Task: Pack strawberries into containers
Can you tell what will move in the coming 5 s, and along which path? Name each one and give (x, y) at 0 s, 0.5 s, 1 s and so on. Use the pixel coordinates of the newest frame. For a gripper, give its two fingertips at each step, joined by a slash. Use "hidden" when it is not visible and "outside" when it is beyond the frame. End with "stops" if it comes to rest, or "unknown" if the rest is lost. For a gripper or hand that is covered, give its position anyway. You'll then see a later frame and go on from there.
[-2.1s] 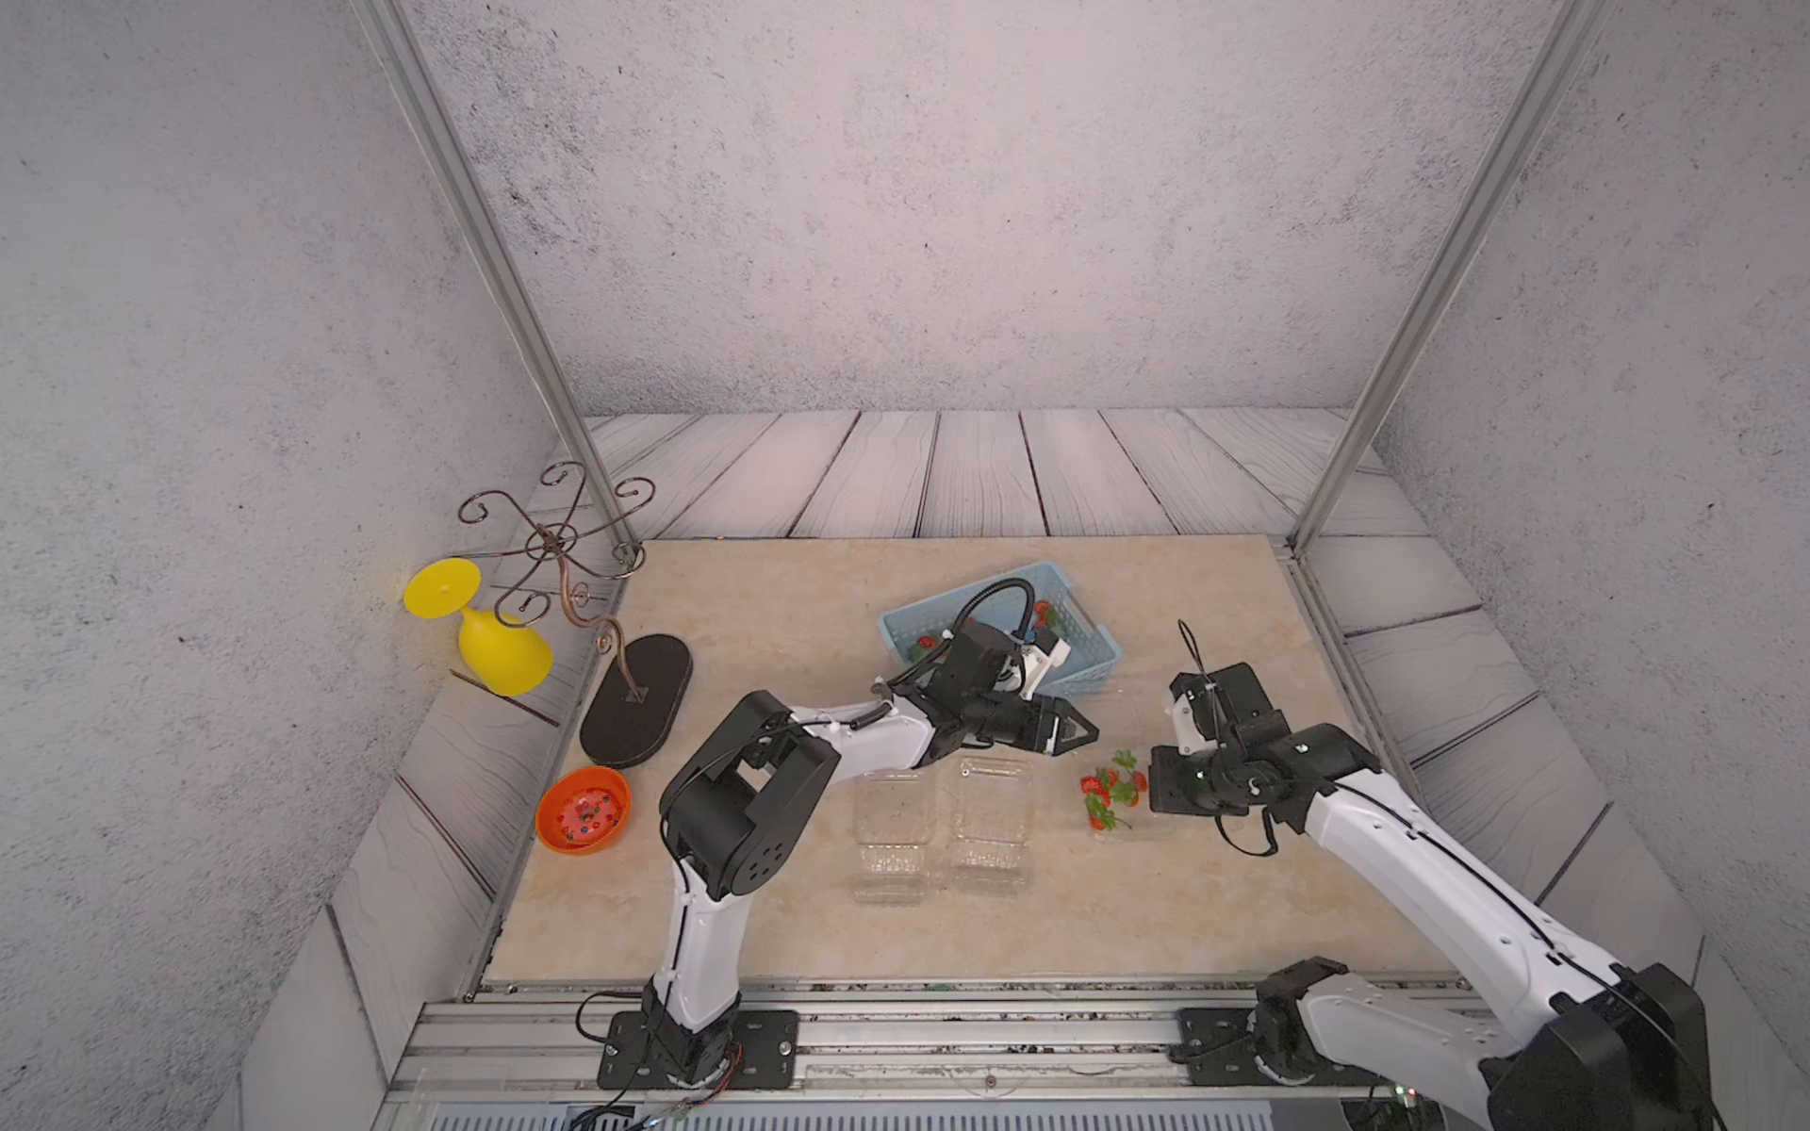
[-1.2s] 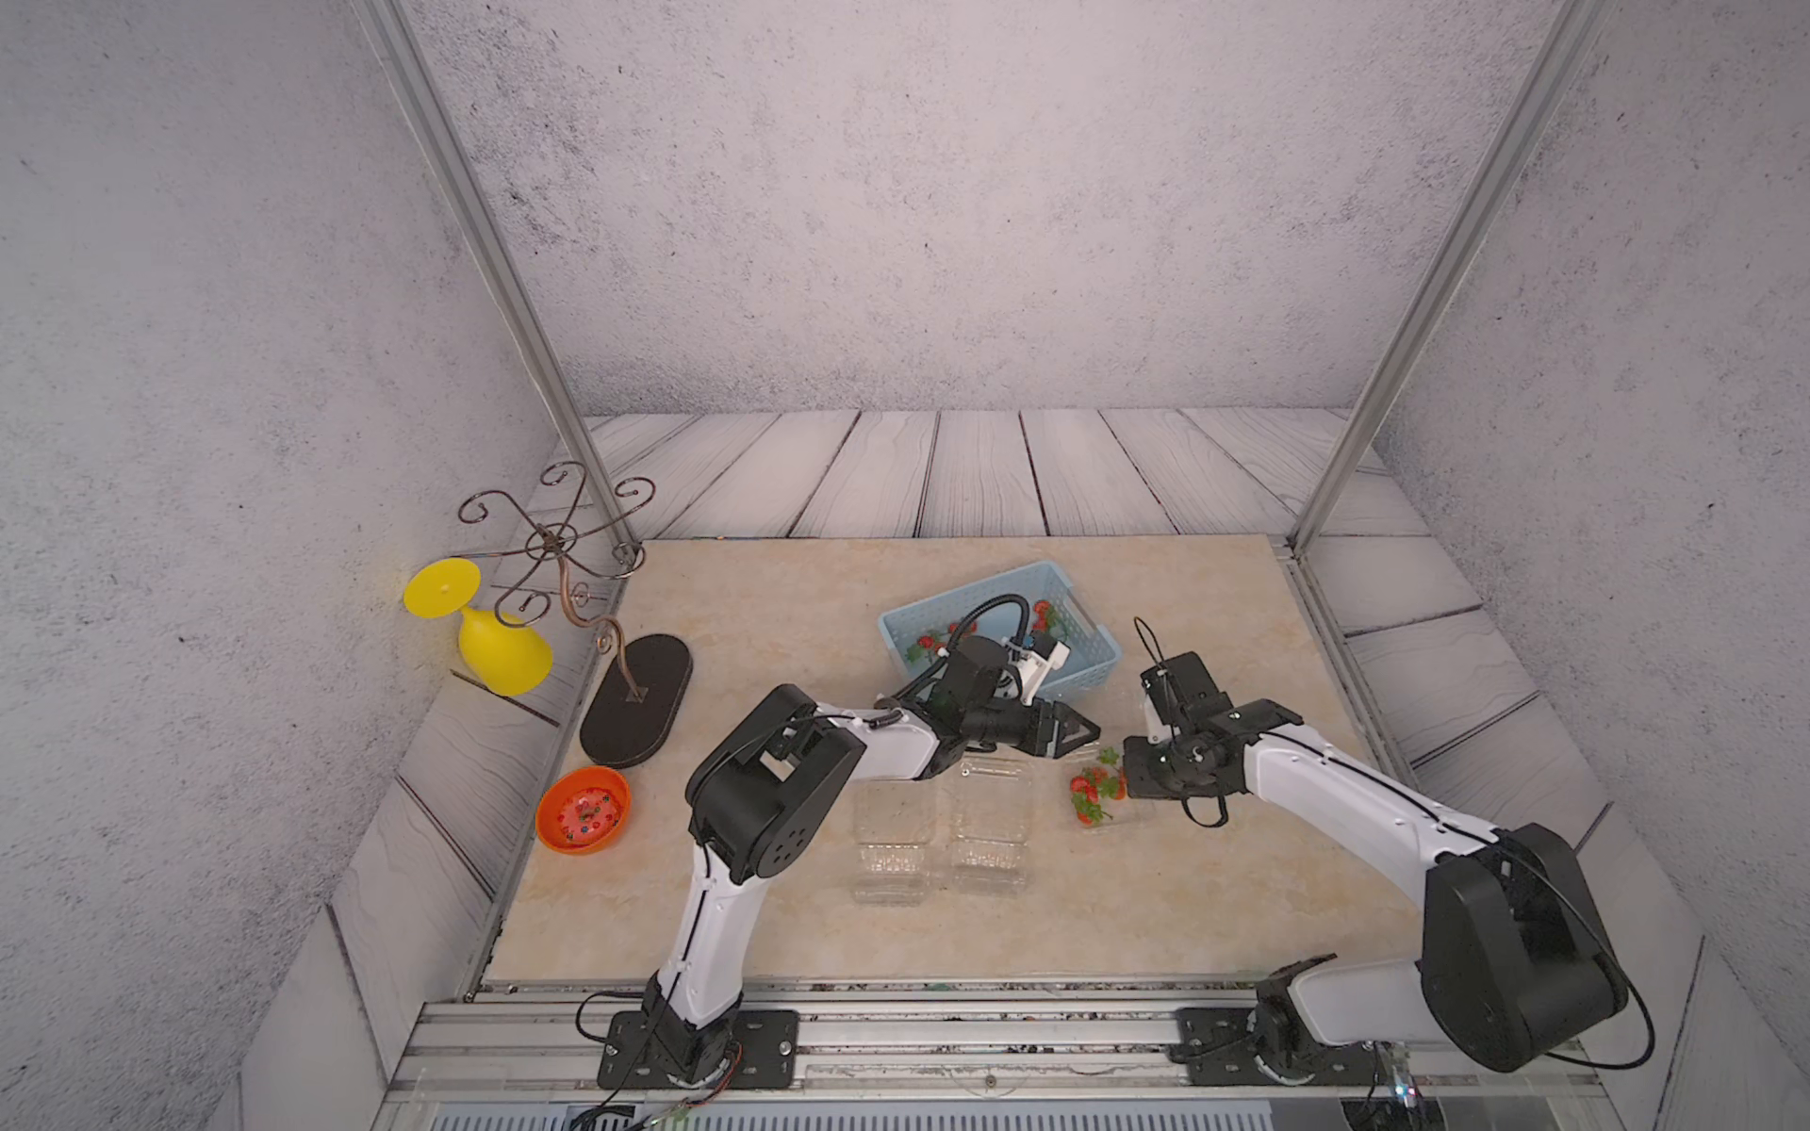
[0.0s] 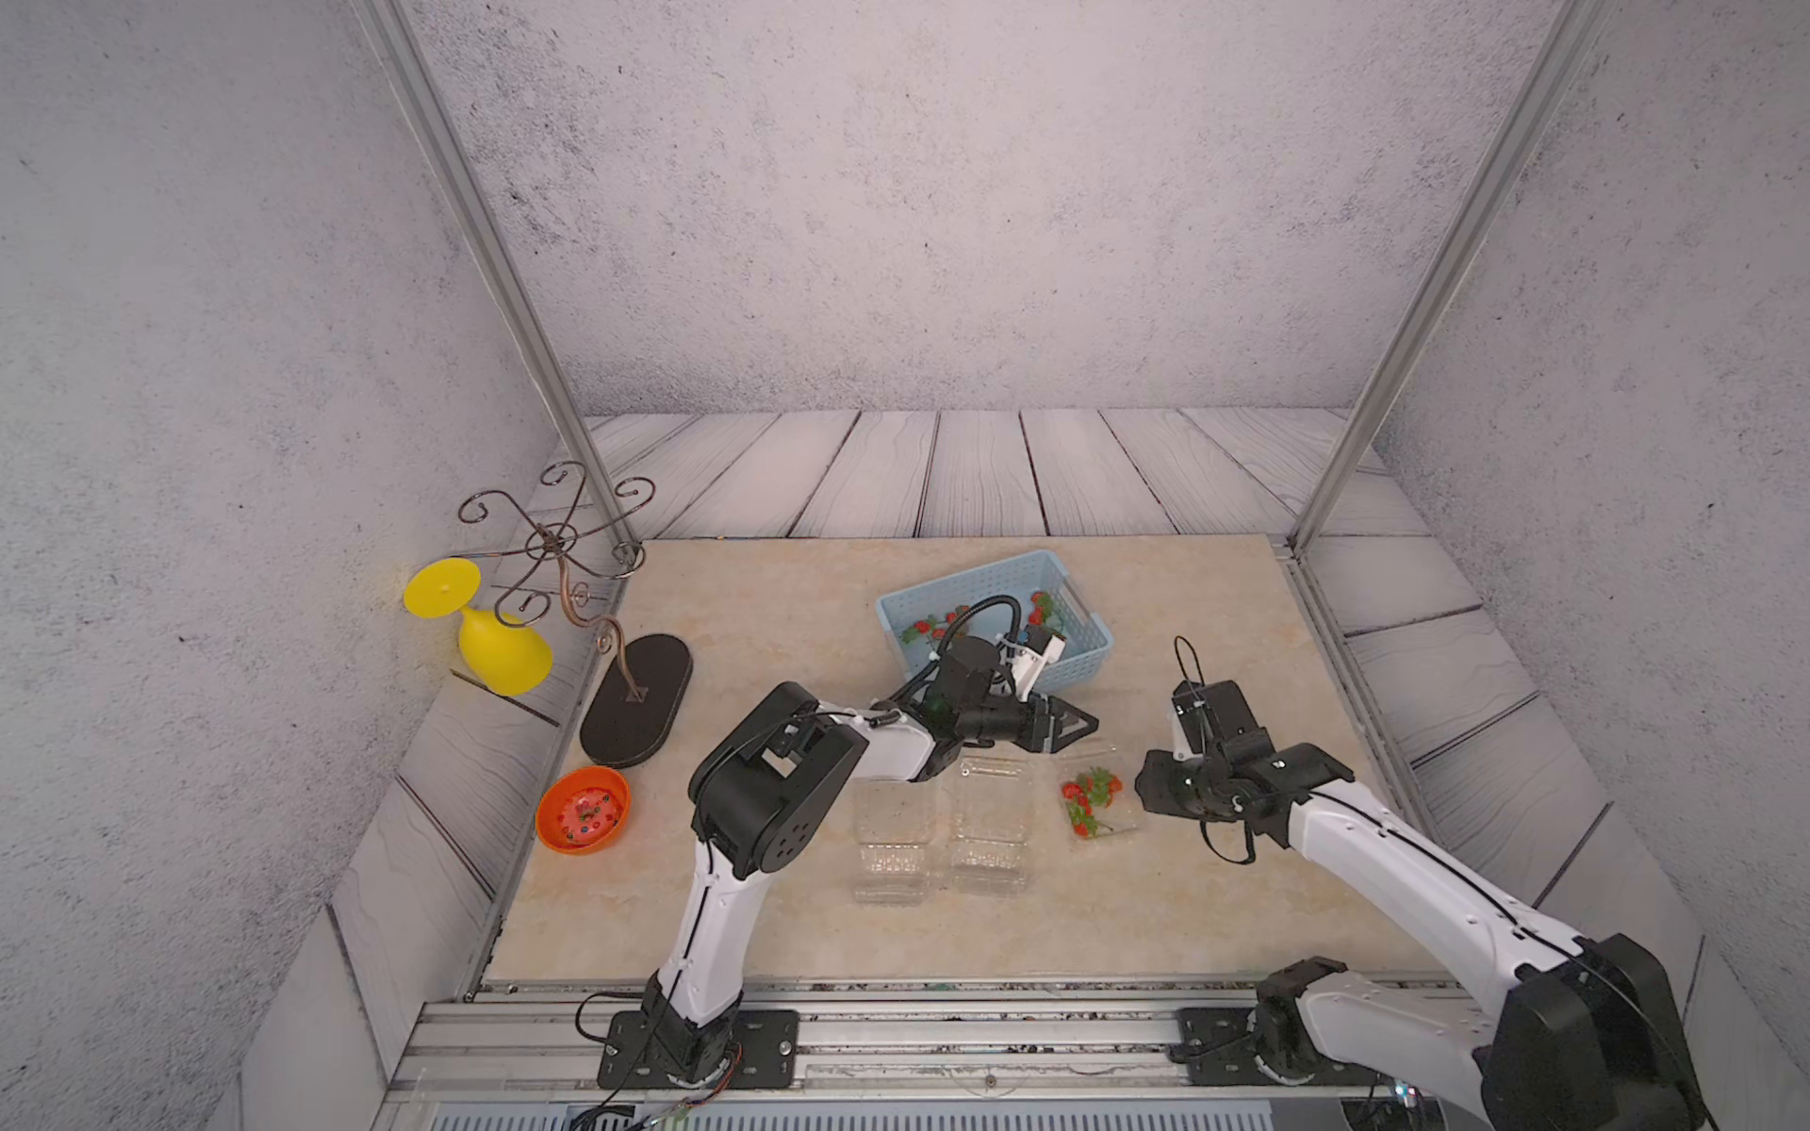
robot's left gripper: (1081, 716)/(1100, 724) (1098, 731)/(1118, 745) (1122, 760)/(1141, 780) (1112, 799)/(1131, 823) (1105, 804)/(1123, 830) (1105, 804)/(1124, 831) (1106, 802)/(1124, 828) (1106, 800)/(1124, 826) (1106, 800)/(1124, 826) (1028, 669)/(1054, 685) (831, 625)/(858, 622)
robot's right gripper: (1140, 784)/(1169, 789) (1179, 794)/(1208, 807) (1194, 796)/(1222, 814) (1164, 791)/(1190, 809) (1146, 819)/(1170, 837) (1143, 824)/(1162, 839) (1146, 831)/(1167, 848) (1146, 848)/(1166, 865) (1146, 846)/(1162, 860) (1149, 784)/(1176, 794) (1047, 836)/(1073, 834)

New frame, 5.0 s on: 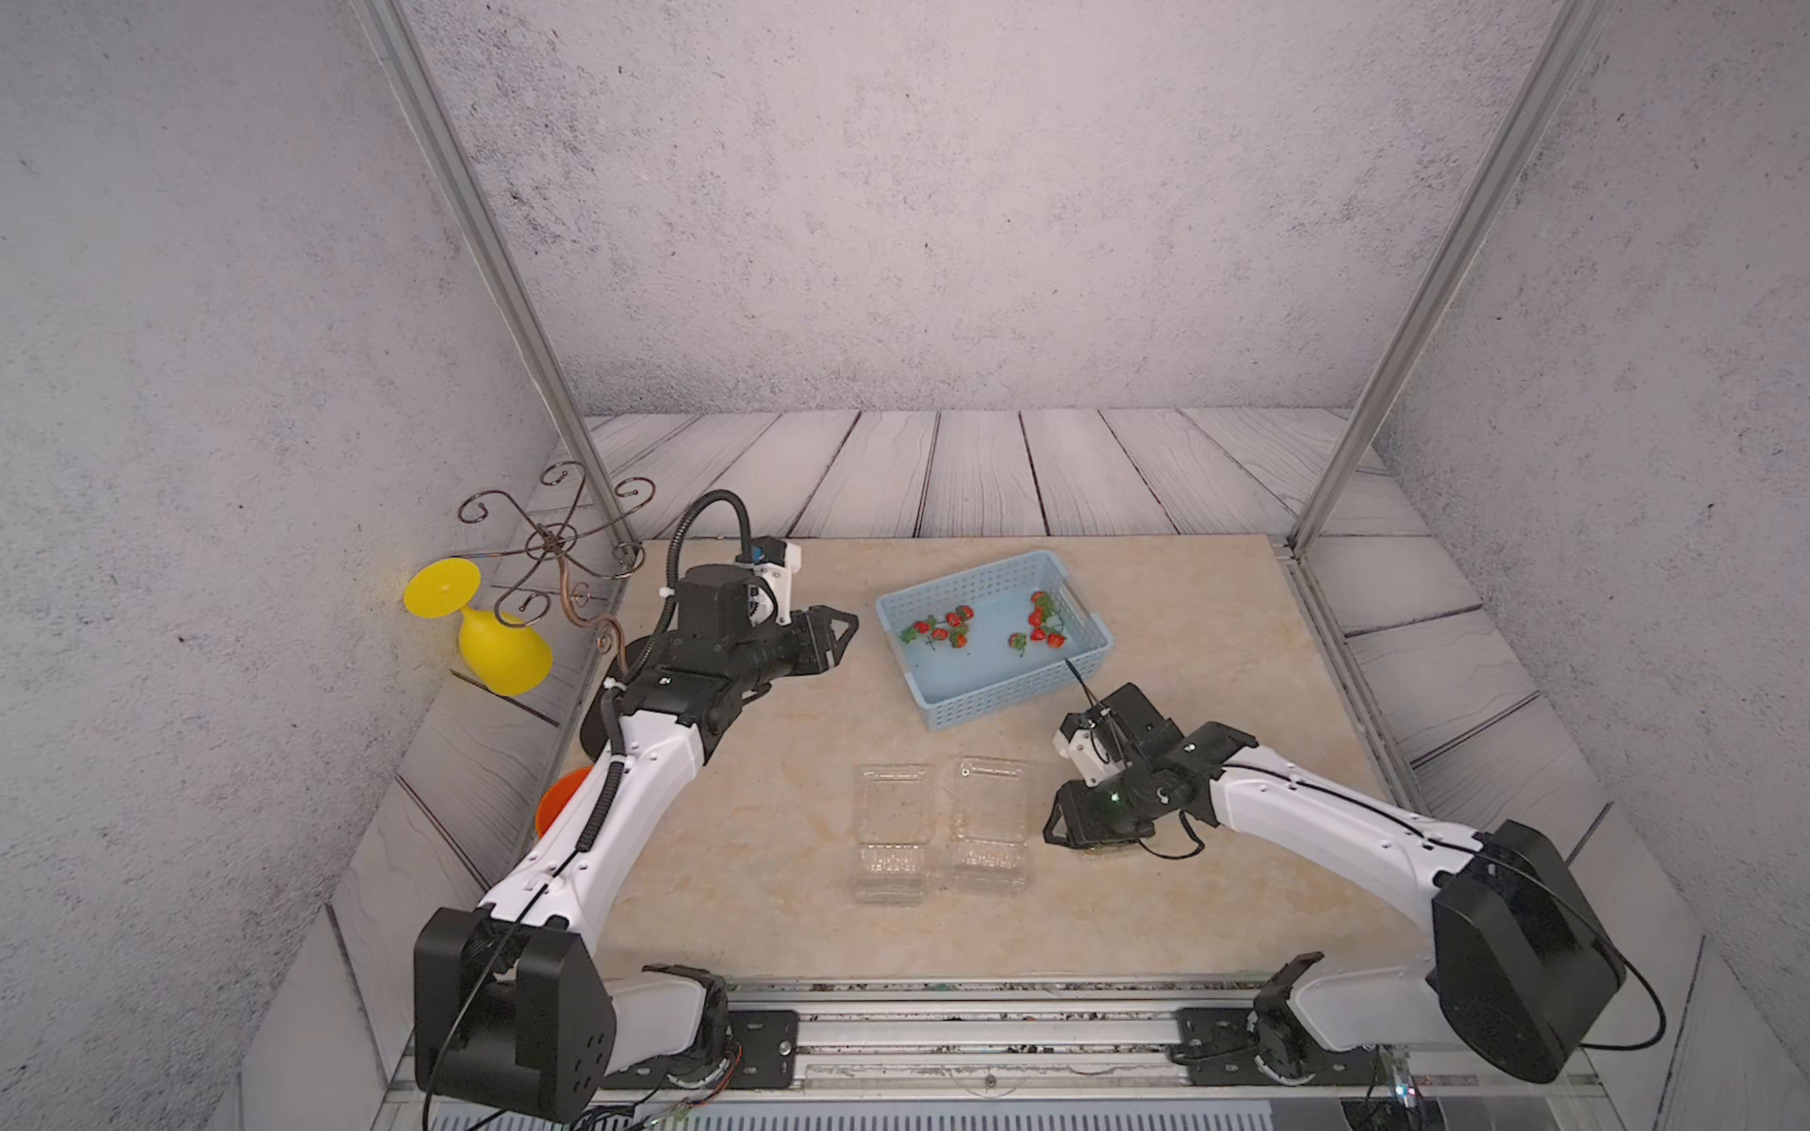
clear clamshell full of strawberries: (1106, 814) (1117, 817) (1140, 804) (1162, 791) (1185, 778) hidden hidden hidden (1185, 778) (1185, 778) hidden
red strawberry: (959, 628) (959, 628) (959, 628) (959, 628) (959, 628) (959, 628) (959, 628) (962, 627) (973, 611) hidden (1000, 850)
robot's left gripper: (831, 625)/(858, 622) (833, 650)/(858, 646) (833, 658)/(859, 655) (852, 674)/(881, 680) stops
robot's right gripper: (1047, 836)/(1073, 834) (1062, 833)/(1089, 833) (1130, 794)/(1159, 800) (1061, 651)/(1088, 650) (974, 622)/(999, 620) (952, 628)/(977, 626) (947, 630)/(963, 629) (956, 633)/(966, 632) (969, 614)/(979, 613) (987, 719)/(997, 716) (990, 848)/(1000, 843)

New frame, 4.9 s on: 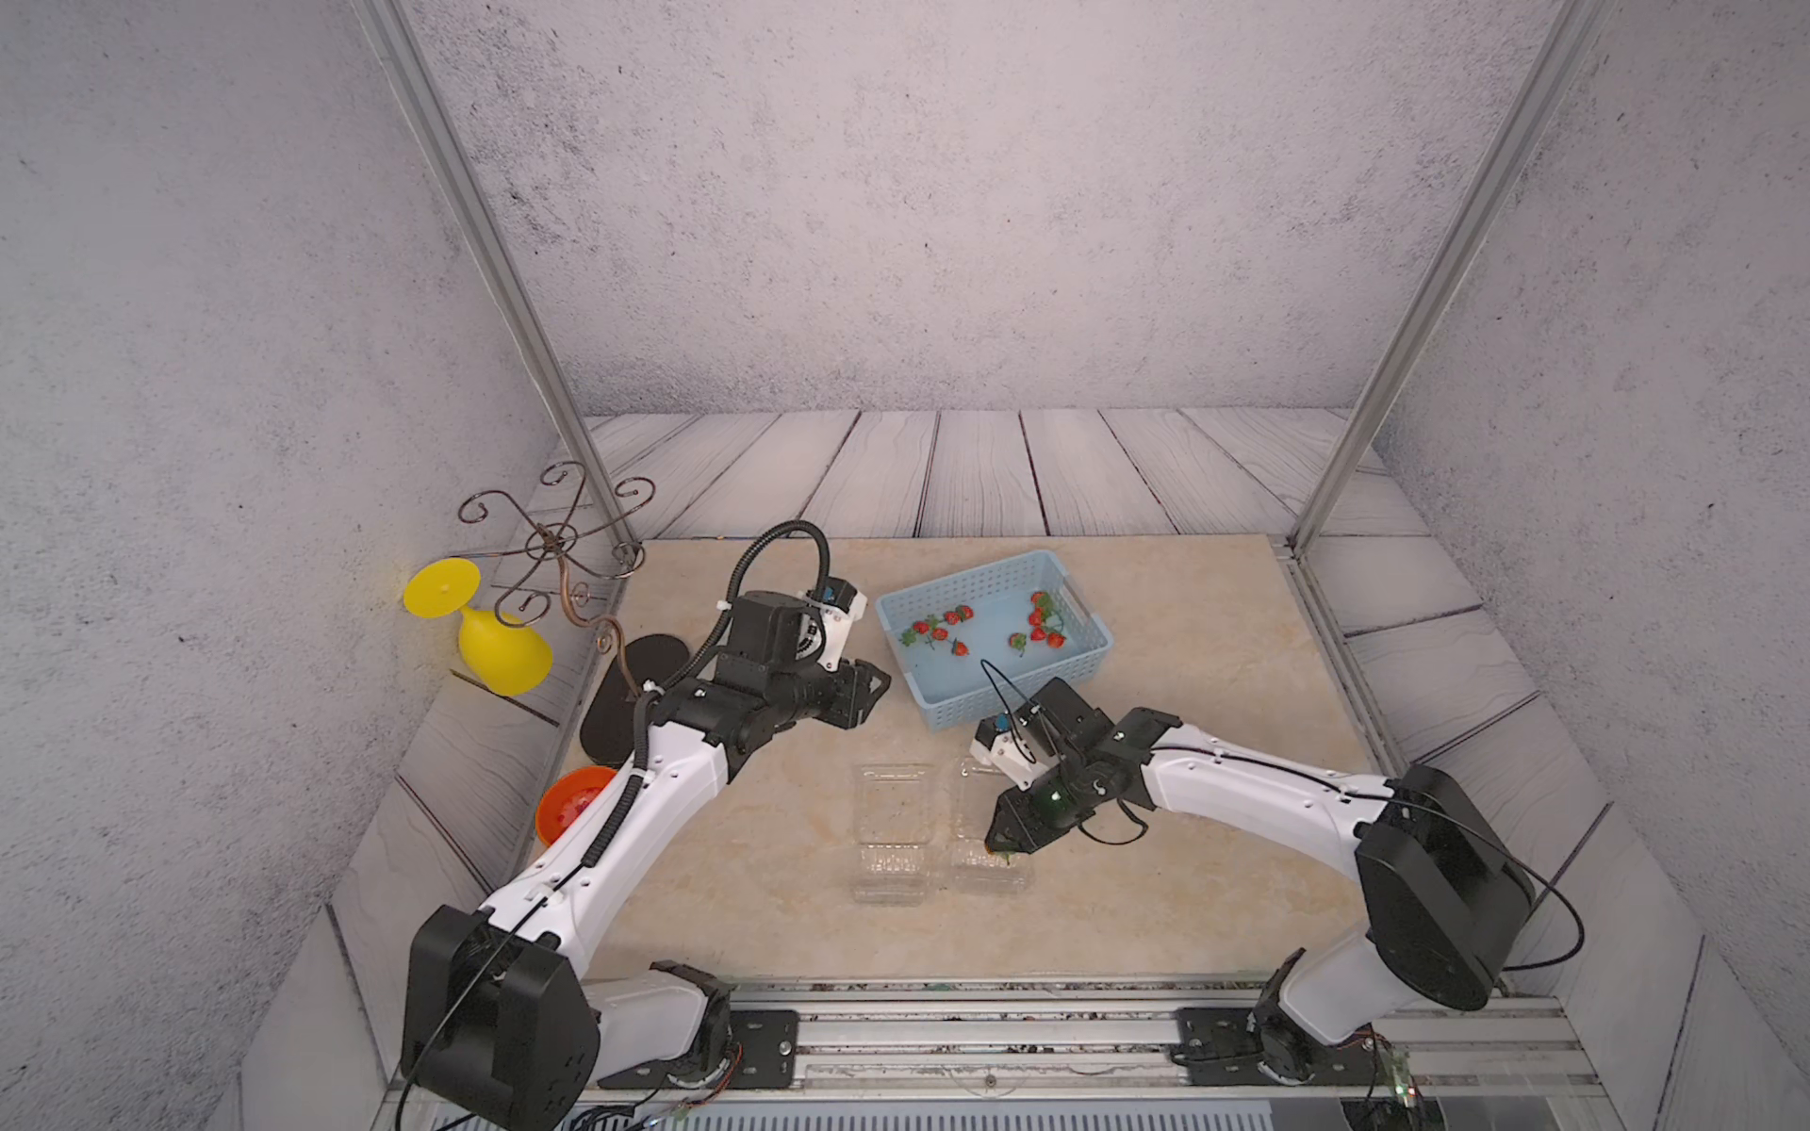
blue plastic basket: (993, 636) (993, 636) (993, 636) (965, 601) (947, 573) (950, 573) (959, 581) (980, 614) stops
red strawberry: (959, 647) (959, 647) (959, 647) (943, 622) (927, 599) (925, 599) (932, 602) (949, 638) (953, 647) (953, 647) hidden
red strawberry: (936, 633) (936, 633) (936, 633) (924, 610) (914, 590) (916, 588) (925, 590) (946, 627) (950, 636) (950, 636) hidden
robot's right gripper: (990, 844)/(1000, 839) (986, 858)/(1007, 846) (994, 770)/(1019, 760) (975, 653)/(1003, 647) (956, 658)/(982, 649) (974, 572)/(1004, 561) (968, 595)/(996, 587) (986, 654)/(1011, 646) (972, 622)/(998, 610) (931, 648)/(957, 635) (941, 649)/(966, 634)

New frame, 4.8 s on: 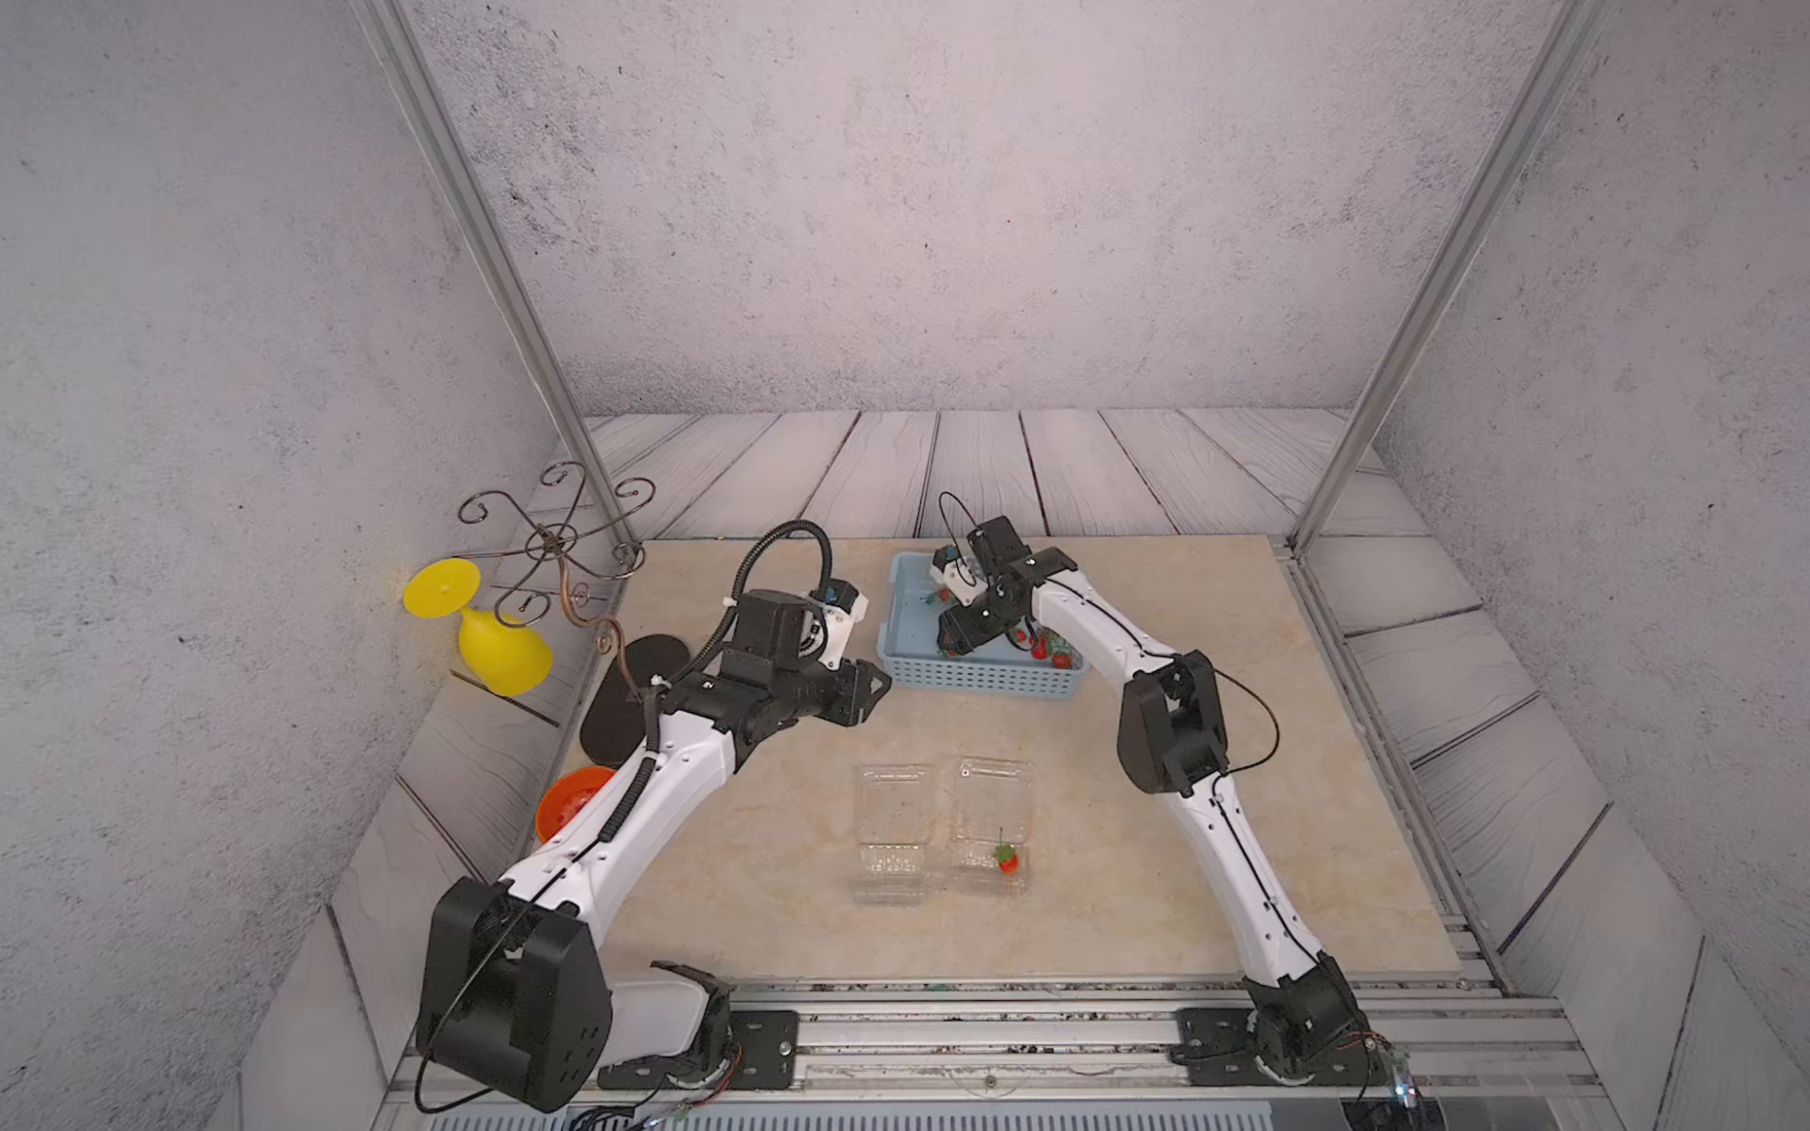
red strawberry: hidden hidden hidden (964, 642) (964, 642) (964, 642) (964, 642) (964, 643) (966, 632) (973, 666) (981, 755)
robot's right gripper: (937, 645)/(963, 630) (942, 650)/(964, 637) (956, 649)/(970, 641) (973, 601)/(985, 596) (960, 612)/(981, 600) (965, 631)/(988, 621) (959, 640)/(978, 633) (962, 635)/(965, 634) (972, 634)/(973, 634) (989, 622)/(989, 622) (993, 792)/(994, 791)

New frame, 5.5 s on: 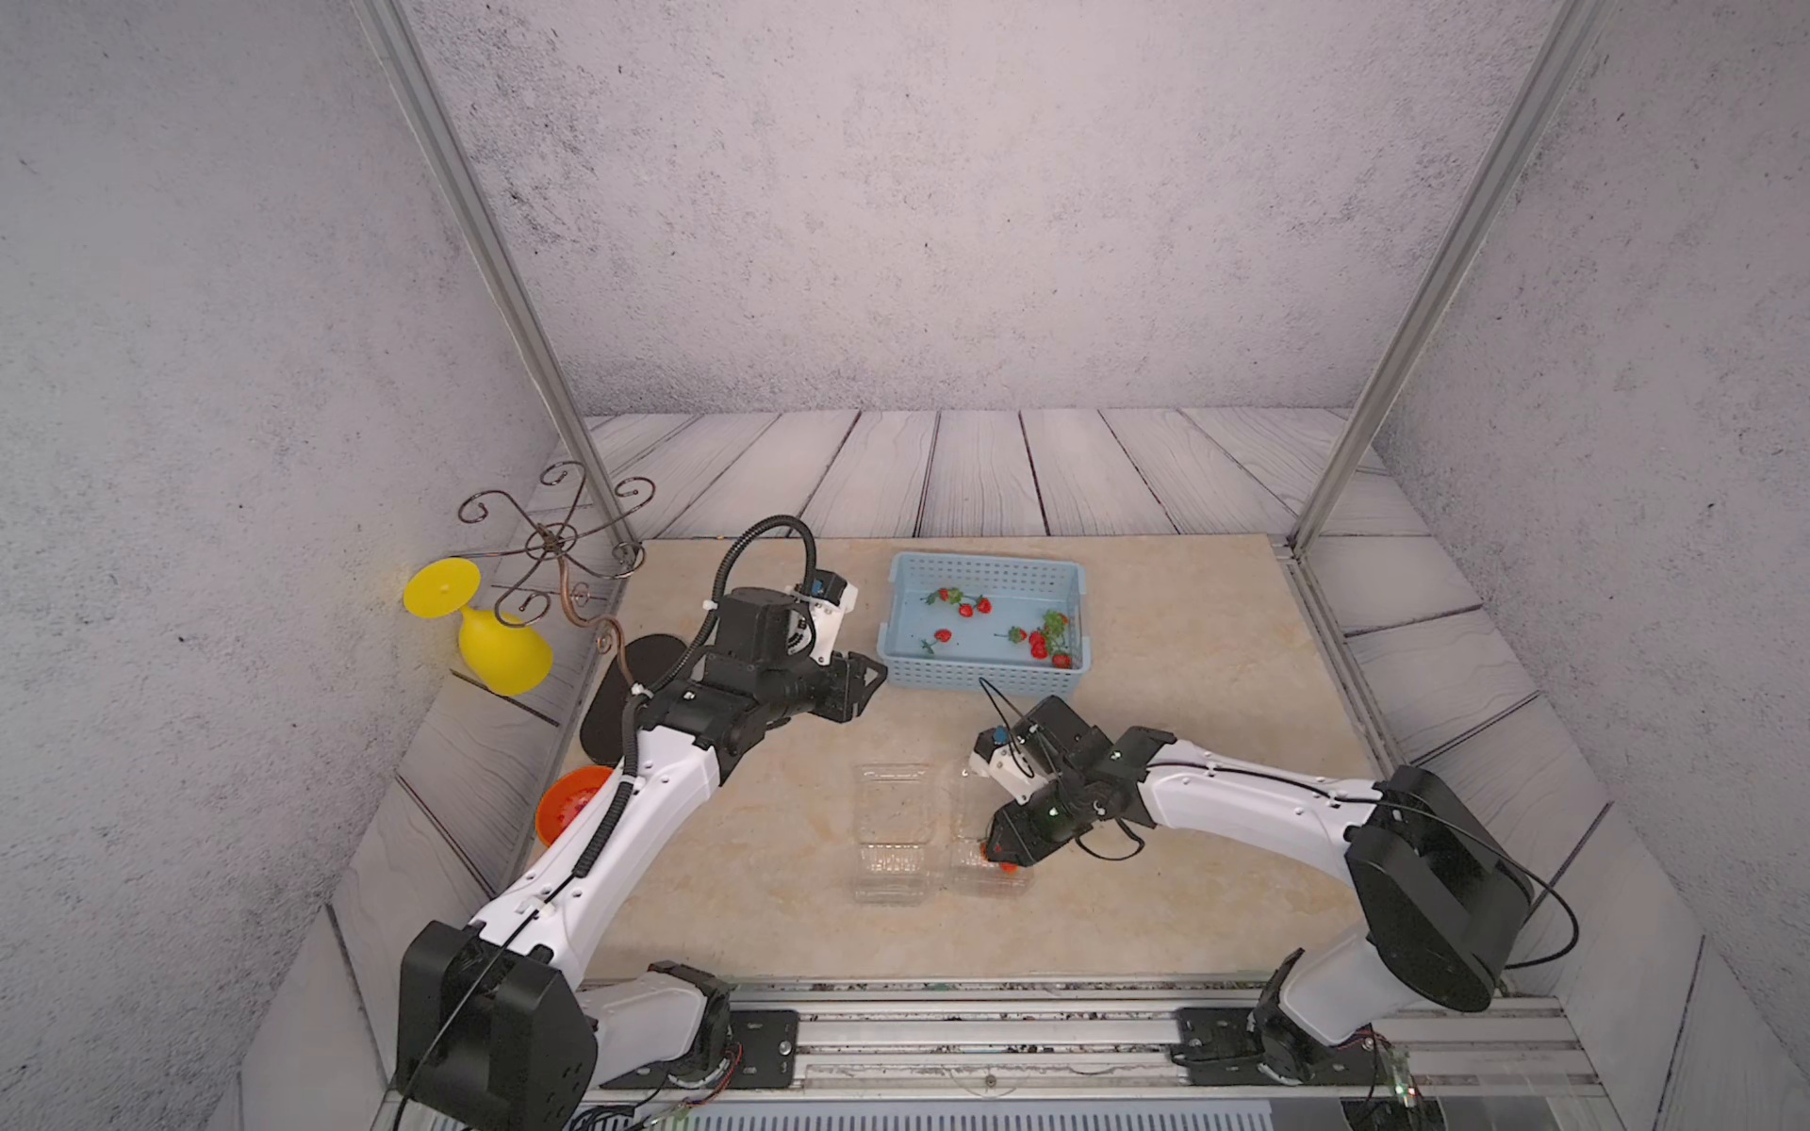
red strawberry: (942, 636) (942, 636) (942, 636) (942, 636) hidden hidden hidden hidden hidden (987, 792) (976, 832)
robot's right gripper: (989, 855)/(1002, 847) (985, 760)/(1012, 745) (967, 607)/(994, 601) (936, 629)/(965, 622) (926, 633)/(955, 626) (935, 638)/(955, 633) (945, 635)/(956, 632) (971, 644)/(982, 642) (991, 621)/(1003, 617) (982, 763)/(992, 757) (967, 845)/(977, 838)

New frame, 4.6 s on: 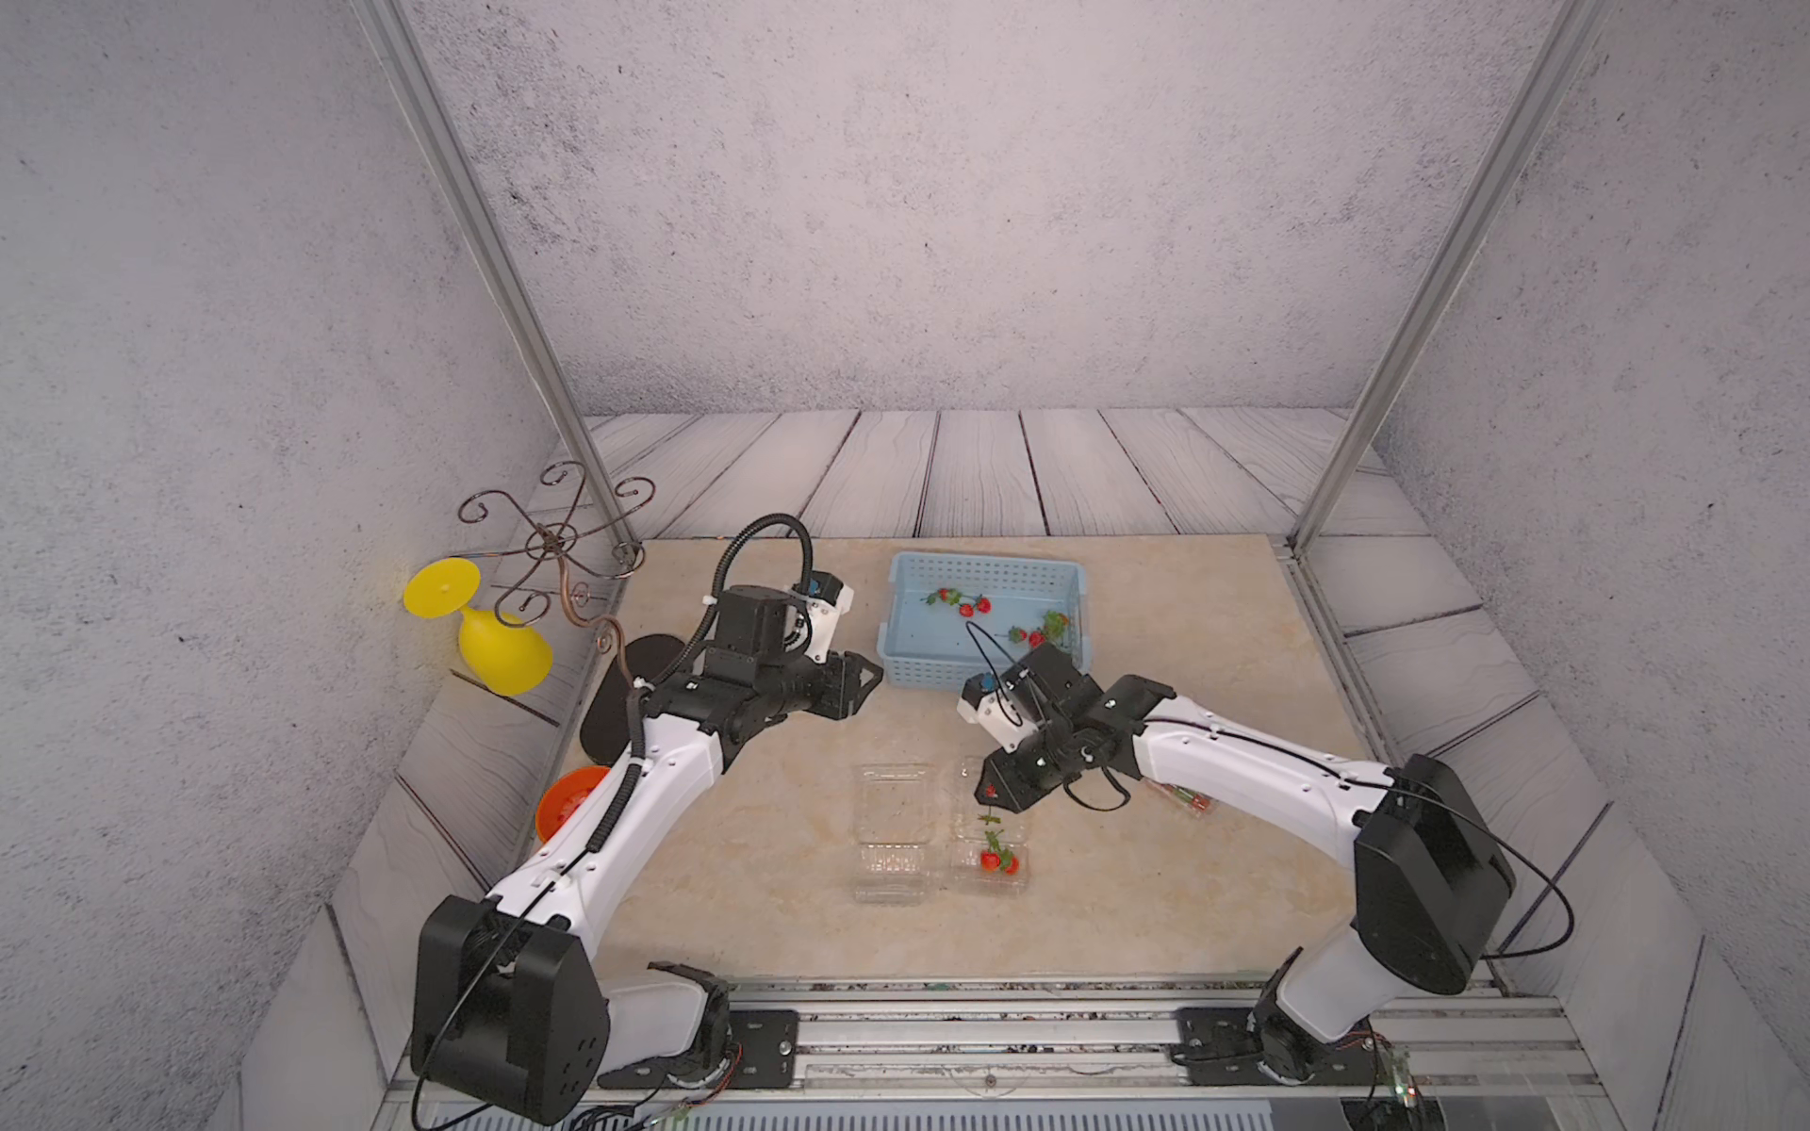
red strawberry: (987, 792) (973, 843) (970, 862) stops
robot's right gripper: (980, 796)/(991, 789) (964, 851)/(975, 843) (957, 811)/(979, 796) (1003, 624)/(1032, 618) (978, 616)/(1007, 609) (972, 602)/(1002, 596) (978, 614)/(1004, 610) (1006, 665)/(1033, 661) (1016, 671)/(1045, 664) (1035, 687)/(1055, 681) (1043, 679)/(1058, 674)

